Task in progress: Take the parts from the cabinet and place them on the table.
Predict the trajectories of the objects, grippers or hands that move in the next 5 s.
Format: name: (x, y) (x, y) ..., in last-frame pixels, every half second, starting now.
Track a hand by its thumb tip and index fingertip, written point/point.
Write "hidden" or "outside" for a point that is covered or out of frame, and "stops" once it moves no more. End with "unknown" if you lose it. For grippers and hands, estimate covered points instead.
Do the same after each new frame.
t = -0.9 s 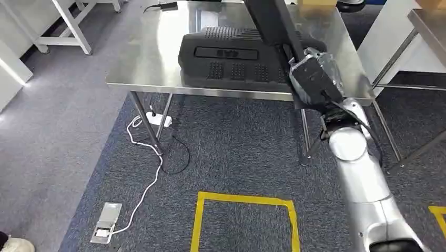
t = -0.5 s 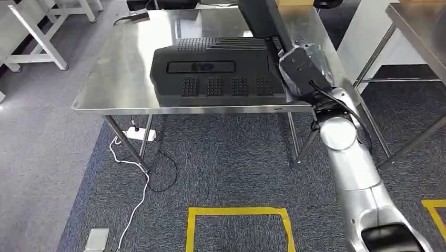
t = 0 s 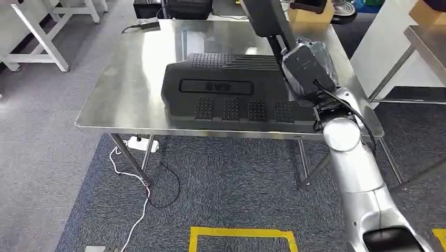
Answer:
black plastic tray panel: (264, 7) (254, 8) (255, 7) (248, 7) (257, 2) (253, 7) (245, 14) (237, 47) (236, 80) (249, 90) (255, 95)
right robot hand: (284, 56)/(298, 42) (277, 59)/(291, 45) (276, 55)/(289, 41) (270, 55)/(283, 42) (276, 33)/(286, 17) (286, 44)/(289, 27) (297, 65)/(293, 46) (304, 100)/(298, 82) (303, 120)/(296, 101) (302, 115)/(295, 96) (305, 116)/(299, 98)

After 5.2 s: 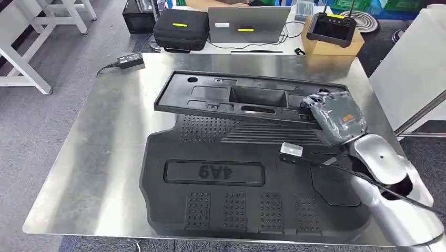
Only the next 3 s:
black plastic tray panel: (254, 100) (248, 117) (244, 126) (247, 127) (249, 122) (247, 138) (249, 134)
right robot hand: (307, 121)/(301, 103) (308, 138)/(302, 120) (307, 145)/(300, 128) (301, 140)/(296, 109) (287, 140)/(293, 89) (286, 132)/(297, 81) outside

